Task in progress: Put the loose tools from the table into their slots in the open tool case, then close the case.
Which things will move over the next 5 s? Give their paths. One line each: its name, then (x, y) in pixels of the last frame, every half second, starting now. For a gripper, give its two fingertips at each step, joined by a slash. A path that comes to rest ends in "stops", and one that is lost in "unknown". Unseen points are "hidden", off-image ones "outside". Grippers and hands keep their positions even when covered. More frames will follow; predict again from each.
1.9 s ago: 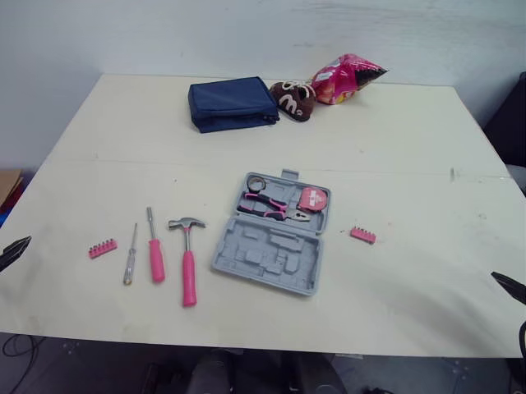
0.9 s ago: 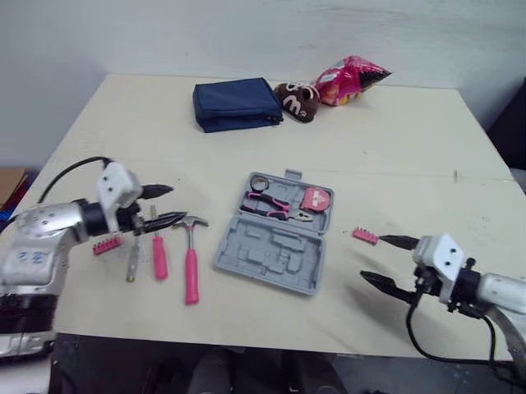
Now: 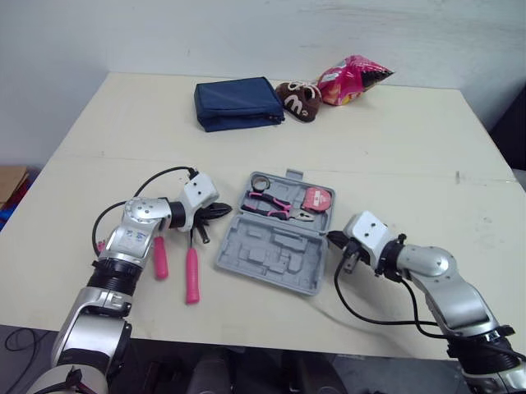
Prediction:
grey tool case: (275, 233) (275, 238) (279, 259) stops
clear tester screwdriver: hidden hidden hidden (132, 254) (132, 254) (132, 254) (132, 254) (132, 254) (132, 254) (135, 254) (144, 245)
left gripper: (230, 206)/(233, 209) (238, 217)/(241, 219) (228, 238)/(231, 241) (185, 223)/(190, 231) (67, 228)/(73, 245) (20, 238)/(35, 256) (55, 242)/(85, 256) (89, 252)/(129, 259) (116, 256)/(152, 256) (131, 255)/(156, 253) (142, 248)/(149, 248)
right gripper: (329, 232)/(326, 236) (327, 237)/(324, 240) (337, 254)/(335, 257) (384, 254)/(380, 263) (459, 256)/(441, 282) (469, 246)/(445, 285) (422, 227)/(405, 273) (380, 213)/(369, 267) (364, 212)/(354, 269) stops

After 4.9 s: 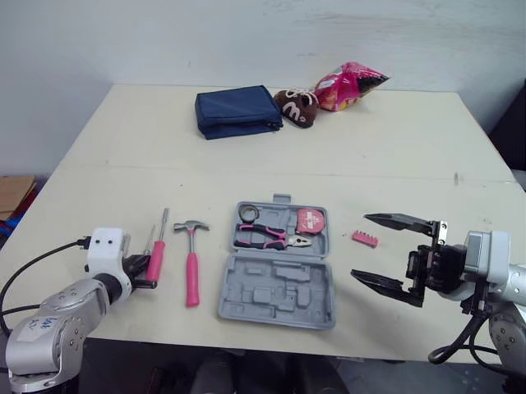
clear tester screwdriver: (145, 254) (138, 212) (188, 232) (239, 252) (271, 264) (274, 263) (273, 260) (275, 258) (277, 256) (277, 258) (276, 261)
left gripper: (144, 255)/(150, 255) (136, 217)/(143, 219) (186, 234)/(190, 238) (236, 251)/(238, 256) (267, 261)/(269, 268) (271, 258)/(272, 272) (275, 250)/(275, 267) (278, 251)/(276, 255) (278, 254)/(276, 258) (280, 252)/(278, 256) (279, 258)/(278, 262)
right gripper: (363, 216)/(351, 272) (364, 212)/(351, 268) (370, 223)/(356, 277) (377, 235)/(362, 287) (381, 242)/(365, 293) (381, 243)/(365, 295) (380, 242)/(363, 295) (380, 245)/(363, 297) (383, 253)/(368, 304) stops

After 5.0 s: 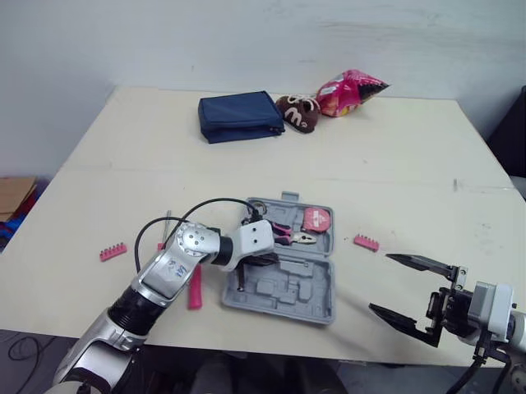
pink-handled hammer: (192, 259) (192, 259) (192, 259) (192, 259) (192, 259) (192, 259) (192, 259) (192, 259) (197, 263) (192, 229) (235, 249)
left gripper: (279, 258)/(278, 262) (172, 255)/(182, 266) (64, 252)/(87, 269) (24, 250)/(55, 270) (84, 248)/(117, 267) (144, 246)/(179, 263) (175, 264)/(213, 269) (181, 264)/(216, 267) (190, 272)/(202, 273) (182, 238)/(196, 240) (224, 250)/(231, 258)
right gripper: (385, 255)/(369, 305) (420, 256)/(401, 302) (455, 257)/(433, 300) (461, 255)/(439, 298) (422, 249)/(406, 297) (382, 243)/(372, 295) (381, 238)/(371, 290) (382, 237)/(372, 287) (383, 237)/(372, 287) (384, 240)/(371, 289) (392, 243)/(377, 292)

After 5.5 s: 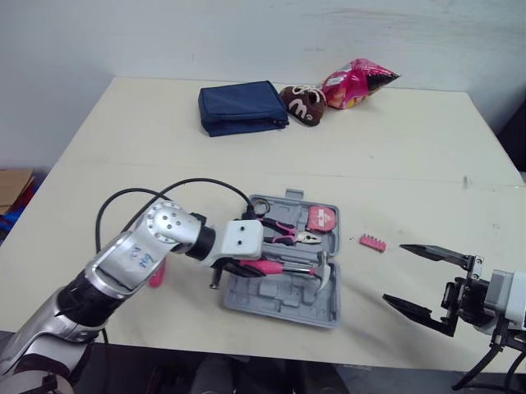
pink-handled hammer: (279, 268) (281, 271) (284, 273) (285, 275) (286, 275) (287, 277) (288, 280) (288, 284) (287, 285) (282, 278) (282, 278)
left gripper: (265, 261)/(266, 276) (270, 260)/(269, 278) (274, 260)/(272, 281) (284, 255)/(283, 272) (288, 260)/(287, 267) (289, 267)/(289, 271) (293, 273)/(292, 277) (286, 274)/(284, 278) (241, 262)/(245, 270) (97, 223)/(126, 244) (64, 235)/(96, 256)
right gripper: (399, 245)/(383, 295) (400, 244)/(381, 293) (400, 242)/(379, 291) (399, 239)/(377, 288) (397, 242)/(376, 290) (397, 242)/(376, 290) (398, 237)/(375, 286) (399, 235)/(375, 283) (410, 236)/(386, 281) (444, 240)/(420, 284) (439, 245)/(418, 291)

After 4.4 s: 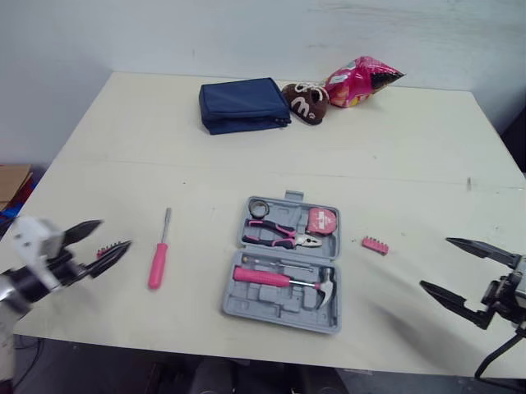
pink bit holder: (106, 248) (106, 248) (106, 248) (106, 248) (106, 250) (106, 261) (118, 266) (125, 270) (129, 267) (133, 264) (144, 256)
left gripper: (104, 221)/(131, 241) (71, 233)/(102, 253) (38, 245)/(72, 265) (87, 237)/(107, 266) (104, 243)/(118, 270) (103, 256)/(113, 275) (115, 264)/(121, 278) (116, 269)/(126, 284) (115, 264)/(132, 281) (121, 259)/(139, 273) (138, 251)/(148, 265)
right gripper: (445, 239)/(420, 282) (440, 244)/(418, 289) (435, 249)/(416, 297) (393, 239)/(379, 292) (392, 234)/(376, 284) (396, 229)/(379, 279) (393, 229)/(377, 279) (392, 231)/(376, 281) (391, 230)/(374, 279) stops

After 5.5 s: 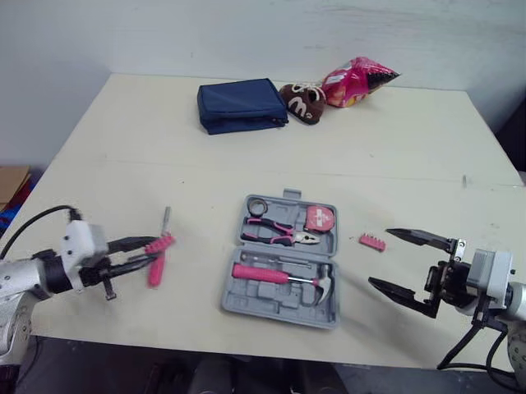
pink bit holder: (159, 244) (227, 275) (244, 283) (249, 284) (251, 283) (251, 282) (251, 281) (248, 282) stops
left gripper: (160, 239)/(161, 255) (229, 267)/(226, 284) (244, 277)/(243, 292) (249, 277)/(248, 292) (254, 274)/(252, 290) (251, 275)/(250, 286) (249, 276)/(248, 282) (251, 287)/(249, 292) (250, 293)/(248, 298) (239, 268)/(235, 282) (232, 255)/(225, 282)
right gripper: (385, 230)/(368, 279) (379, 240)/(364, 290) (377, 240)/(360, 291) (378, 241)/(361, 292) (379, 245)/(361, 296) (380, 245)/(362, 295) (381, 245)/(362, 293) (383, 246)/(365, 294) (385, 249)/(368, 297) stops

